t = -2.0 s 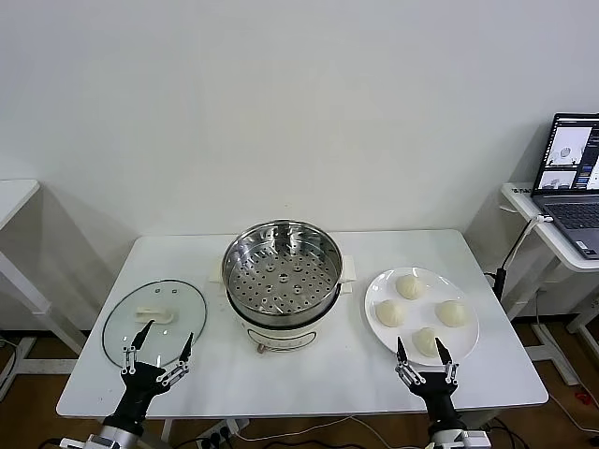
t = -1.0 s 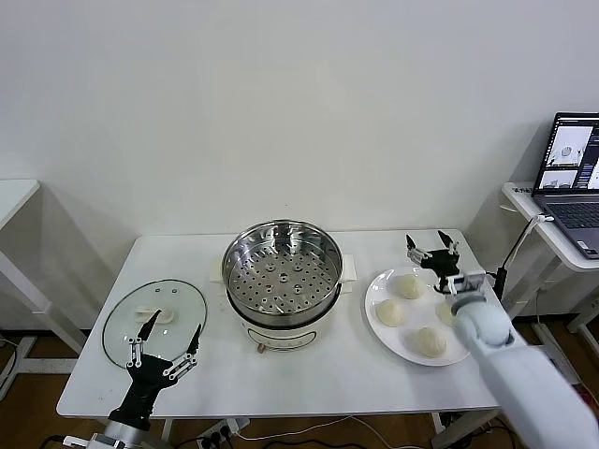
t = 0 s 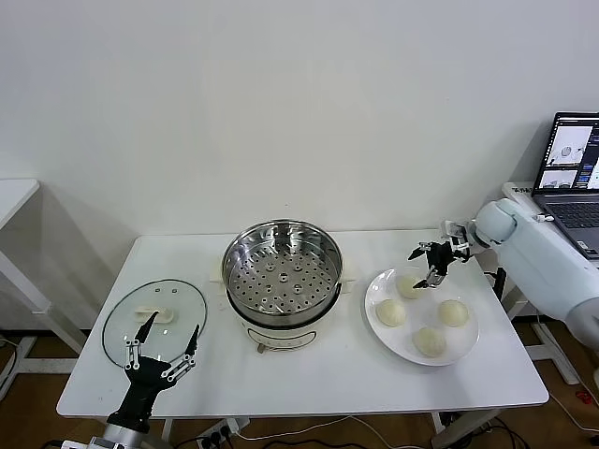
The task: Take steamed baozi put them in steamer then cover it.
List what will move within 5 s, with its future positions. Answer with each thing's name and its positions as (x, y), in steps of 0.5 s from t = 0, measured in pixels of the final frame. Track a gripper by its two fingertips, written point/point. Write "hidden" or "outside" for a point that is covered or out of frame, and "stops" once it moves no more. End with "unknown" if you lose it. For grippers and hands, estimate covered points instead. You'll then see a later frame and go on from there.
white baozi: (410, 286) (410, 286) (409, 286) (395, 255) (341, 222) (315, 227) (298, 240) (281, 253) stops
robot's right gripper: (415, 263)/(421, 291) (413, 272)/(420, 300) (411, 276)/(417, 297) (384, 235)/(397, 255) (316, 212)/(341, 224) (282, 232)/(309, 238) (271, 249)/(298, 254) (271, 244)/(303, 250) (316, 211)/(344, 232) (380, 251)/(395, 281) (388, 286)/(398, 315)

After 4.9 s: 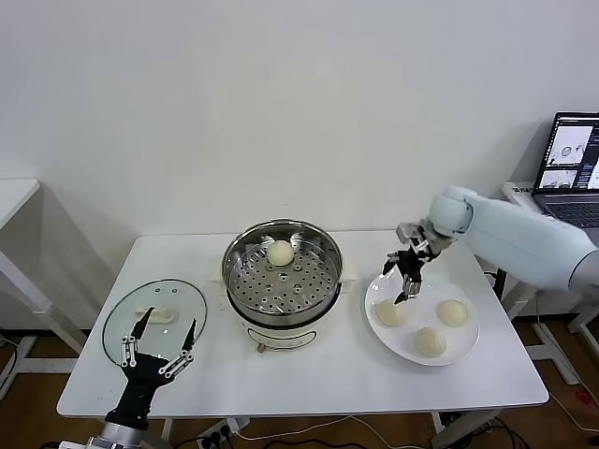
white baozi: (391, 312) (391, 312) (371, 287) (350, 262) (329, 237) (272, 259) (254, 276) stops
robot's right gripper: (388, 281)/(399, 310) (389, 297)/(398, 326) (392, 300)/(399, 321) (379, 253)/(390, 274) (315, 231)/(328, 252) (266, 253)/(277, 274) (251, 268)/(261, 290) (258, 259)/(272, 287) (351, 237)/(370, 265) (414, 289)/(433, 318) (420, 319)/(437, 349)

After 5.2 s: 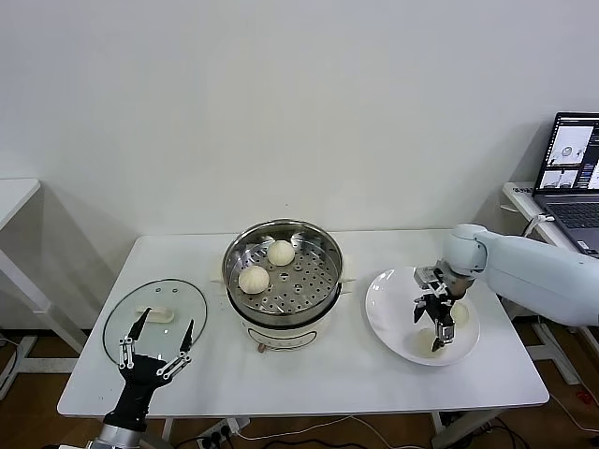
white baozi: (430, 341) (430, 341) (409, 297) (389, 253) (346, 270) (303, 287) (293, 298) stops
robot's right gripper: (420, 323)/(437, 353) (425, 331)/(438, 357) (423, 313)/(435, 334) (368, 241)/(389, 260) (297, 260)/(326, 264) (284, 296)/(312, 291) (282, 309)/(312, 300) (282, 283)/(320, 280) (382, 228)/(409, 254) (446, 266)/(461, 296) (453, 293)/(464, 322)

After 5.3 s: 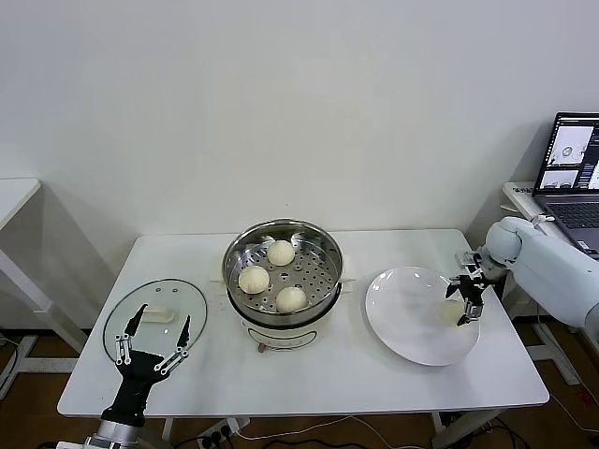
white baozi: (453, 312) (425, 282) (396, 252) (363, 246) (328, 257) (307, 265) stops
robot's left gripper: (143, 305)/(189, 316) (143, 304)/(189, 315) (145, 302)/(191, 314) (147, 302)/(193, 313) (145, 300)/(191, 312) (144, 300)/(190, 311) (144, 301)/(190, 312) (134, 294)/(180, 307) (125, 286)/(167, 301) (118, 290)/(148, 309) (127, 298)/(142, 318)
robot's right gripper: (452, 297)/(463, 326) (452, 297)/(461, 319) (409, 246)/(420, 268) (337, 228)/(351, 250) (309, 247)/(322, 268) (305, 257)/(318, 277) (305, 254)/(321, 280) (283, 218)/(297, 250) (314, 138)/(296, 172) (402, 172)/(367, 188) (432, 226)/(396, 233)

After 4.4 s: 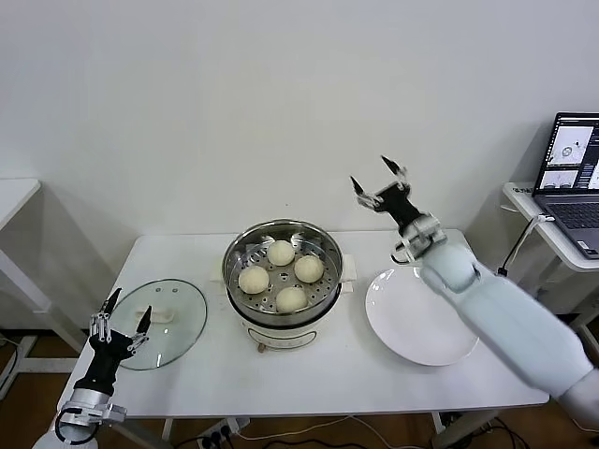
glass lid with white handle: (154, 324) (154, 324) (154, 324) (154, 324) (155, 323) (155, 323) (155, 323) (144, 315) (118, 275) (198, 249) (267, 257)
robot's left gripper: (119, 287)/(152, 306) (124, 298)/(142, 318) (135, 299)/(145, 318) (144, 296)/(153, 315) (149, 291)/(156, 310) (152, 287)/(160, 305) (154, 288)/(159, 301) (153, 294)/(154, 297) (108, 248)/(111, 251) (177, 206)/(180, 209) (262, 221)/(264, 225)
robot's right gripper: (390, 159)/(357, 179) (428, 218)/(392, 225) (437, 248)/(401, 252) (437, 261)/(402, 264) (434, 264)/(398, 268) (432, 266)/(397, 271) (431, 263)/(395, 268) (429, 260)/(393, 265) (428, 260)/(392, 264) (434, 264)/(397, 267) (435, 265)/(399, 268)

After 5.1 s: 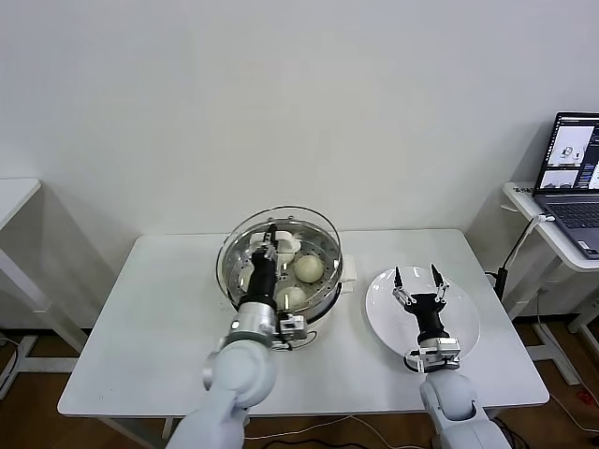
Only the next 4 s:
robot's left gripper: (270, 222)/(272, 226) (288, 226)/(289, 230) (289, 229)/(290, 232) (286, 230)/(286, 234) (285, 230)/(285, 234) (281, 224)/(283, 239) (270, 223)/(276, 251) (212, 219)/(234, 246) (159, 252)/(197, 266)
robot's right gripper: (435, 266)/(399, 268) (435, 267)/(399, 270) (434, 269)/(398, 271) (431, 269)/(395, 272) (430, 267)/(395, 271) (429, 267)/(393, 270) (427, 265)/(391, 269) (430, 273)/(395, 274) (439, 285)/(403, 285)

